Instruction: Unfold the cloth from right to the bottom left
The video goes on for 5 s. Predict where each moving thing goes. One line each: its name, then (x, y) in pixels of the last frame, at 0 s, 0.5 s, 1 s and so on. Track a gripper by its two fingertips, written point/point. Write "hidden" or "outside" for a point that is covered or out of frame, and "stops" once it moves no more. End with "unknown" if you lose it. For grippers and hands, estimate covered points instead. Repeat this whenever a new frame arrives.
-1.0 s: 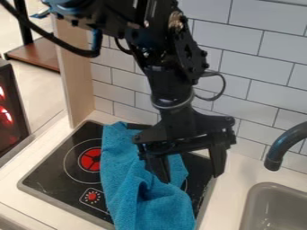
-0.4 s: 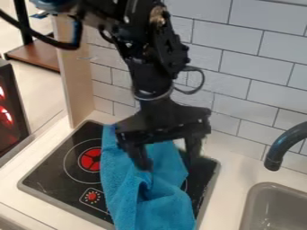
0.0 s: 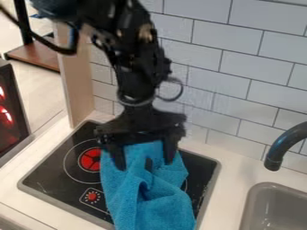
blue cloth: (144, 181) (144, 181) (144, 181) (144, 181) (144, 181) (136, 177) (124, 176) (111, 180) (108, 181) stops
black robot gripper: (122, 170)/(168, 163) (115, 178)/(159, 174) (115, 187)/(157, 186) (129, 186)/(146, 185) (132, 182)/(142, 181) (86, 172)/(95, 170) (47, 179)/(56, 176) (24, 206)/(37, 201) (13, 211)/(43, 197) (21, 205)/(63, 186) (57, 186)/(98, 170)

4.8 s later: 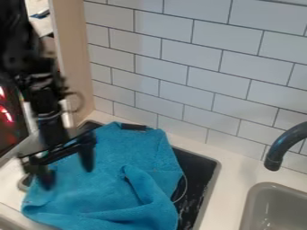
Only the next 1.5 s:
black robot gripper: (48, 189)/(89, 171) (71, 182)/(112, 168) (76, 180)/(117, 168) (76, 180)/(117, 168)

